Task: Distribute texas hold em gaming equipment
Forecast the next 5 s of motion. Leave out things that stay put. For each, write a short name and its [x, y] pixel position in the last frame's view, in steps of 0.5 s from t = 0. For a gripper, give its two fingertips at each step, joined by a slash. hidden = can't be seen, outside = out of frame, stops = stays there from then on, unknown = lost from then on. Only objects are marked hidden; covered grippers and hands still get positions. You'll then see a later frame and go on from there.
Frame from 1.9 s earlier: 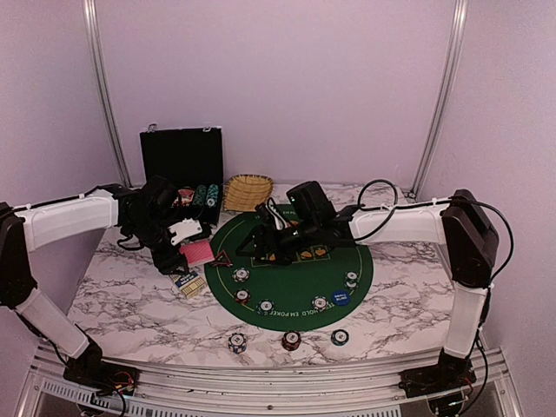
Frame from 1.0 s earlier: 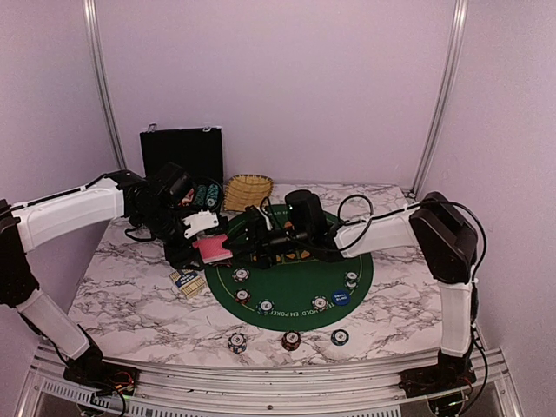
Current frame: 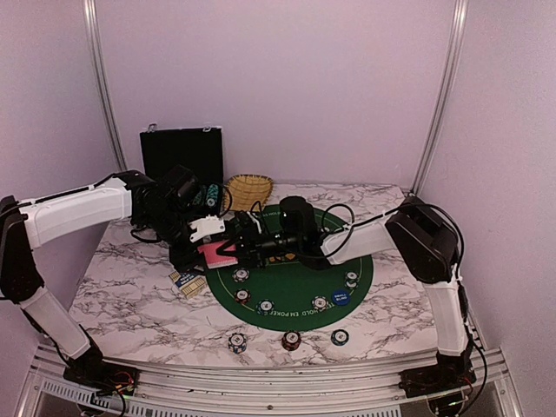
robot's left gripper: [203, 253]/[207, 274] [208, 244]/[213, 276] [214, 242]/[217, 273] [215, 249]/[217, 273] [216, 250]/[217, 271] [216, 253]/[217, 275] stops
robot's right gripper: [218, 253]/[220, 258] [218, 254]/[219, 258] [216, 255]/[218, 258] [216, 255]/[218, 259] [216, 254]/[220, 262] [216, 255]/[222, 268] [215, 258]/[222, 269] [219, 257]/[225, 265] [223, 256]/[233, 269] [210, 257]/[220, 271] [223, 255]/[231, 266]

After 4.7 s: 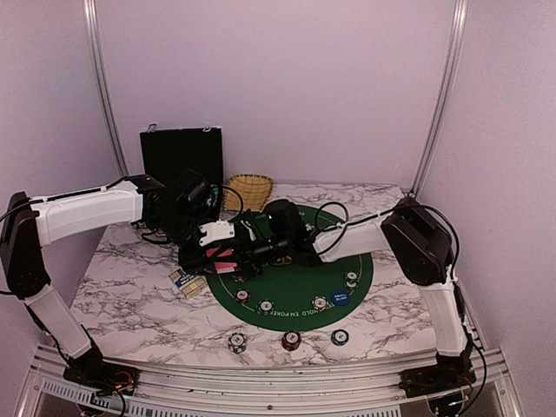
red-backed card deck: [222, 260] [219, 259] [218, 259] [217, 259] [215, 258] [210, 259] [206, 260] [201, 261] [203, 257] [205, 254] [206, 252]
red-backed playing card: [222, 259] [224, 258] [224, 257] [223, 256] [227, 253] [228, 250] [229, 247] stops
red-backed playing card: hidden hidden hidden hidden [214, 257] [210, 258] [206, 259] [201, 260] [203, 257] [205, 253] [206, 252]
robot's left gripper: [213, 254]/[215, 275] [211, 254]/[213, 276] [210, 254]/[212, 275] [209, 253]/[211, 274] [206, 252]/[208, 272] [195, 258]/[198, 278] [192, 256]/[195, 276] [191, 256]/[195, 277] [192, 257]/[196, 277] [195, 250]/[200, 270] [196, 249]/[201, 269]
robot's right gripper: [213, 259]/[222, 270] [225, 255]/[232, 265] [236, 250]/[240, 256] [237, 253]/[237, 254] [243, 248]/[243, 249] [257, 239]/[258, 239] [245, 232]/[246, 232] [242, 240]/[243, 240] [242, 232]/[258, 243] [219, 241]/[232, 256] [210, 247]/[220, 263]

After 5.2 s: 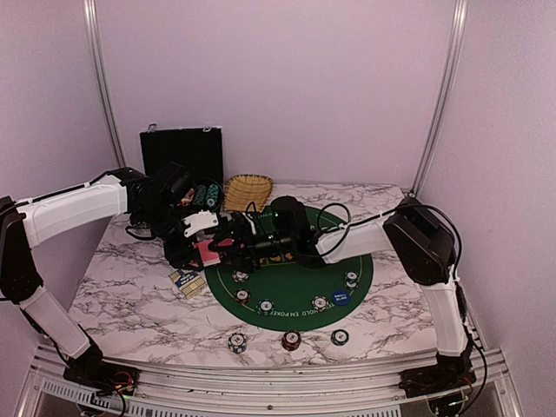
red-backed playing card: [207, 251] [208, 250] [208, 252] [212, 252] [216, 252] [217, 252] [220, 251] [251, 230] [314, 201] [314, 215] [316, 217]
robot's right gripper: [210, 248]/[219, 264] [202, 252]/[211, 269] [196, 252]/[205, 266] [206, 252]/[213, 263] [216, 249]/[223, 260] [220, 245]/[226, 256] [228, 250]/[229, 251] [260, 227]/[260, 227] [318, 201]/[318, 201] [318, 215]/[319, 215] [317, 210]/[322, 215]

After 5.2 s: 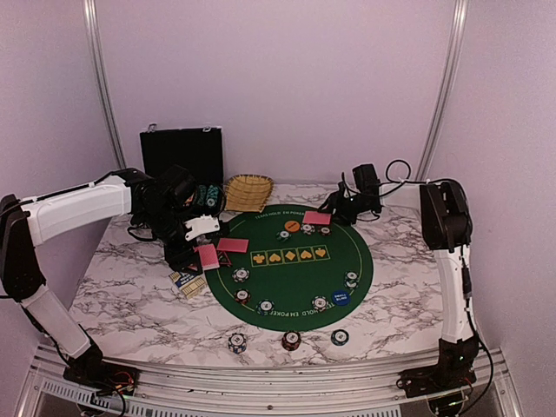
red-backed playing card: [206, 256] [206, 256] [206, 256] [207, 254] [208, 252] [208, 253] [208, 253] [213, 252] [216, 251] [216, 250] [231, 252]
robot's right gripper: [318, 211]/[329, 220] [331, 203]/[350, 213] [285, 212]/[303, 225] [236, 251]/[251, 267] [215, 251]/[228, 268] [200, 252]/[212, 270] [196, 256]/[208, 271] [209, 253]/[217, 265] [215, 250]/[221, 258] [223, 248]/[224, 251] [240, 248]/[240, 249]

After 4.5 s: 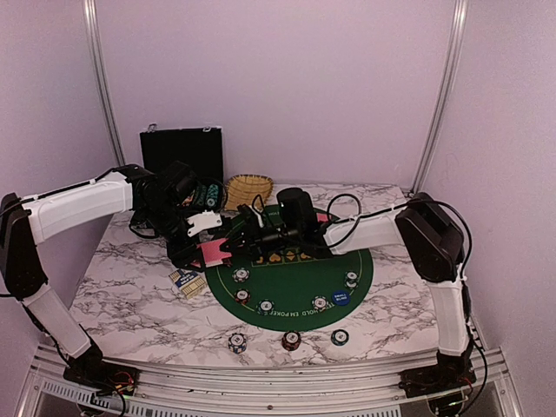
red-backed playing card: [215, 250] [230, 252] [275, 264] [308, 271] [320, 278] [326, 283] [328, 287] stops
robot's right gripper: [222, 248]/[224, 251] [238, 248]/[238, 248] [289, 260]/[289, 260] [318, 268]/[318, 268] [331, 272]/[331, 272] [338, 280]/[339, 280] [343, 278]/[353, 281] [317, 248]/[331, 256] [252, 248]/[264, 259] [220, 254]/[231, 267] [199, 256]/[210, 270]

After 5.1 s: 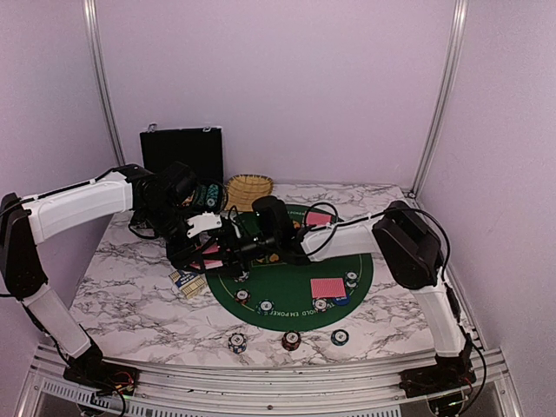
red-backed playing card: [208, 255] [208, 255] [212, 254] [216, 253] [218, 253] [222, 251] [238, 244] [232, 246] stops
robot's right gripper: [197, 257]/[207, 271] [199, 256]/[209, 269] [208, 254]/[215, 264] [216, 251]/[220, 258] [223, 251]/[225, 254] [232, 249]/[232, 250] [248, 239]/[248, 239] [239, 242]/[239, 242] [238, 244]/[238, 244] [235, 243]/[239, 248] [235, 234]/[246, 244]

